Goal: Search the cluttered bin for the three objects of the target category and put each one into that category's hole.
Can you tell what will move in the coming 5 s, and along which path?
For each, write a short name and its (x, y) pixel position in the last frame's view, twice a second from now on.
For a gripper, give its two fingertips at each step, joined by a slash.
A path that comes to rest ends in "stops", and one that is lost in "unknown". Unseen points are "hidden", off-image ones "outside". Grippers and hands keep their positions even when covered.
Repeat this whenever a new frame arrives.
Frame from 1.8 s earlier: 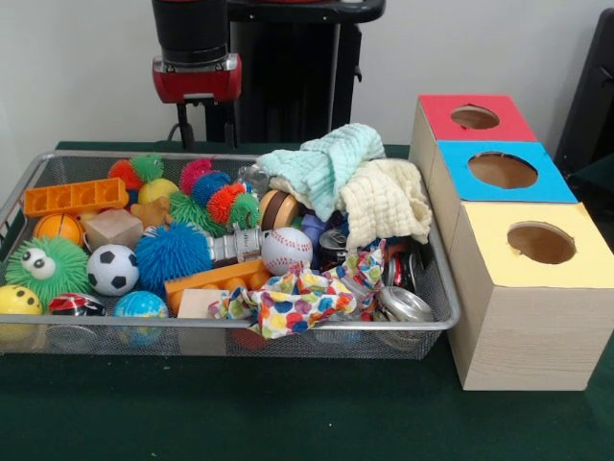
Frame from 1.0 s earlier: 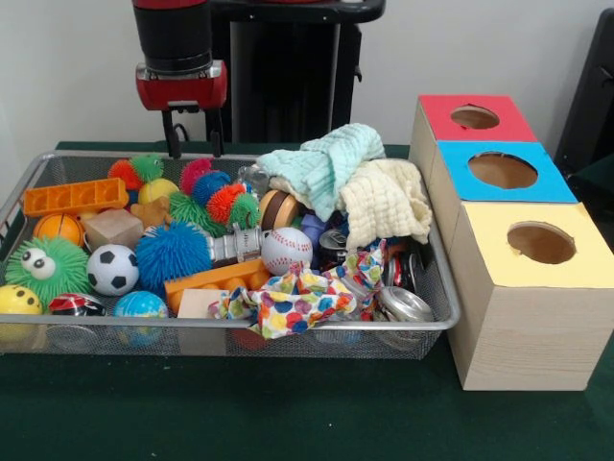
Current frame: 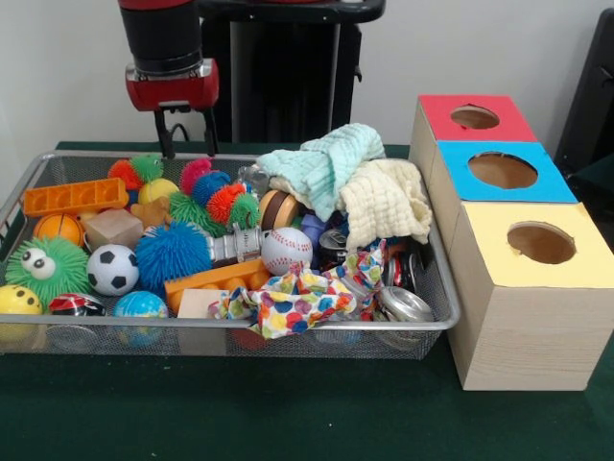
small brown teddy bear: (152, 215) (152, 215) (152, 215) (152, 215) (152, 215) (152, 215) (152, 215) (152, 215) (151, 216) (145, 221) (135, 234)
multicolored spiky caterpillar toy: (220, 194) (220, 194) (220, 194) (220, 194) (227, 195) (228, 195) (224, 196) (224, 196) (224, 196) (214, 200) (195, 207)
wooden cube: (114, 231) (114, 231) (114, 231) (114, 231) (114, 231) (114, 231) (114, 231) (114, 231) (114, 232) (109, 233) (94, 241)
gripper: (203, 155)/(171, 158) (192, 157)/(159, 160) (189, 172)/(157, 175) (201, 184)/(170, 188) (216, 187)/(185, 192) (216, 188)/(185, 192) (206, 189)/(176, 194) (212, 190)/(182, 195) (212, 193)/(182, 198) (193, 203)/(161, 208) (160, 216)/(126, 219)

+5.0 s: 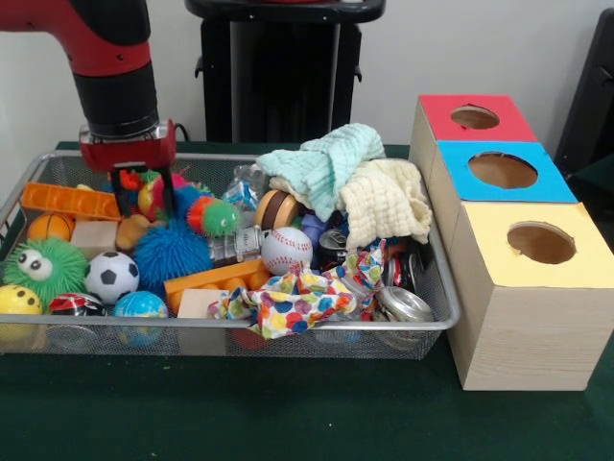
small brown teddy bear: (135, 233) (130, 237) (126, 247) stops
long orange toy brick: (73, 202) (75, 203) (77, 206) (79, 212) stops
multicolored spiky caterpillar toy: (195, 206) (193, 215) stops
mini soccer ball: (111, 277) (111, 277) (110, 283) (114, 286) (121, 288) (122, 292) (127, 288) (127, 288) (127, 288) (127, 288) (132, 287)
wooden cube: (94, 241) (93, 242) (86, 249) (81, 257) (78, 267) (75, 271) (73, 273) (75, 273) (76, 272) (80, 273) (87, 273)
gripper: (162, 214)/(129, 217) (138, 232)/(104, 235) (128, 242)/(94, 245) (117, 252)/(84, 255) (82, 265)/(82, 265) (73, 279)/(73, 279) (77, 286)/(64, 288) (78, 285)/(58, 287) (74, 285)/(47, 288) (79, 283)/(42, 286) (76, 245)/(38, 248)

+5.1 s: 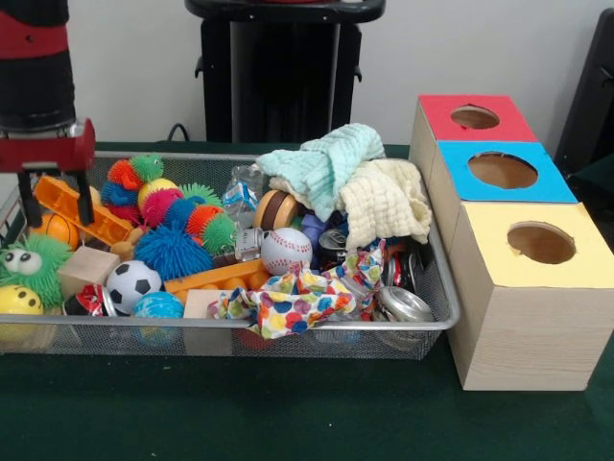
plain yellow ball: (159, 198) (159, 198) (159, 198) (159, 198) (159, 198) (159, 198) (159, 198) (159, 198) (159, 198) (134, 205) (130, 206)
gripper: (75, 229)/(37, 231) (82, 176)/(43, 177) (130, 168)/(94, 171) (168, 151)/(134, 156) (177, 138)/(144, 142) (194, 136)/(161, 141) (210, 157)/(179, 163) (221, 174)/(192, 182) (224, 187)/(196, 195) (193, 195)/(165, 201) (188, 197)/(160, 203)

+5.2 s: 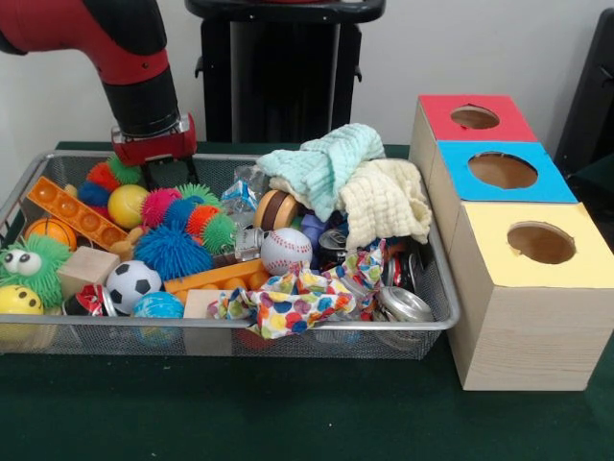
multicolored spiky caterpillar toy: (190, 218) (190, 218) (190, 221) (190, 223) (190, 224) (190, 224) (194, 228) (200, 233) (201, 233) (202, 233) (208, 233)
plain yellow ball: (129, 206) (126, 207) (118, 216) (117, 217) (116, 218) (115, 218) (115, 220) (121, 221) (122, 221) (123, 221) (125, 227)
gripper: (188, 197)/(159, 203) (184, 199)/(156, 205) (181, 214)/(151, 221) (181, 217)/(151, 224) (180, 220)/(150, 227) (179, 219)/(149, 227) (180, 226)/(150, 233) (172, 234)/(141, 241) (168, 235)/(137, 243) (161, 240)/(130, 247) (153, 252)/(122, 259)

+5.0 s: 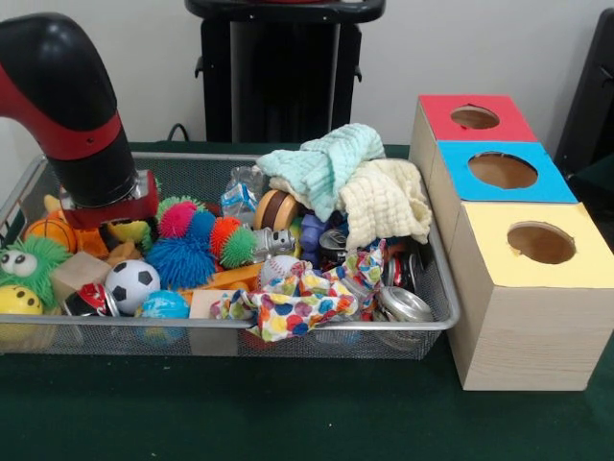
small brown teddy bear: (125, 262) (126, 270) (130, 274) (133, 277) (134, 279) (139, 272) (152, 222) (175, 197) (225, 182) (295, 153) (343, 120)
mini soccer ball: (132, 286) (136, 269) (148, 259) (154, 258) (154, 259) (167, 253) (213, 262) (226, 264) stops
gripper: (153, 253)/(121, 259) (148, 259)/(116, 265) (149, 269)/(116, 276) (152, 271)/(119, 278) (136, 276)/(135, 277) (132, 277)/(131, 277) (144, 230)/(144, 230) (158, 199)/(158, 199) (210, 192)/(209, 192) (284, 161)/(283, 161) (330, 127)/(329, 127)

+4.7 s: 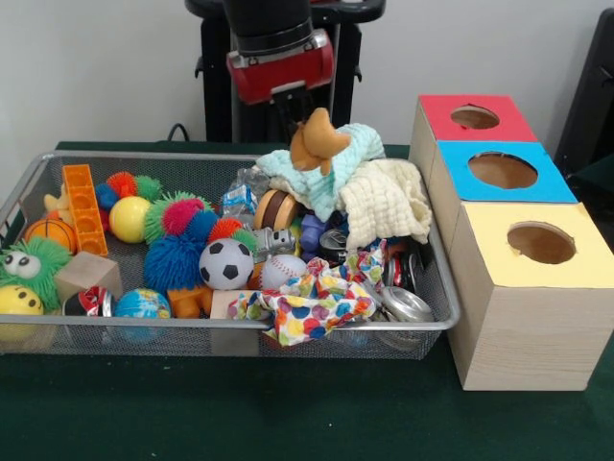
small brown teddy bear: (318, 142) (354, 110) (411, 91) (432, 87) (424, 104) (424, 110) (429, 106) (433, 82) (442, 57) (457, 66) (465, 77)
gripper: (303, 150)/(302, 150) (337, 119)/(337, 119) (388, 98)/(387, 98) (415, 93)/(414, 93) (409, 106)/(408, 107) (409, 116)/(408, 116) (414, 111)/(414, 111) (419, 81)/(418, 81) (426, 60)/(426, 60) (441, 67)/(440, 67) (450, 86)/(449, 86)

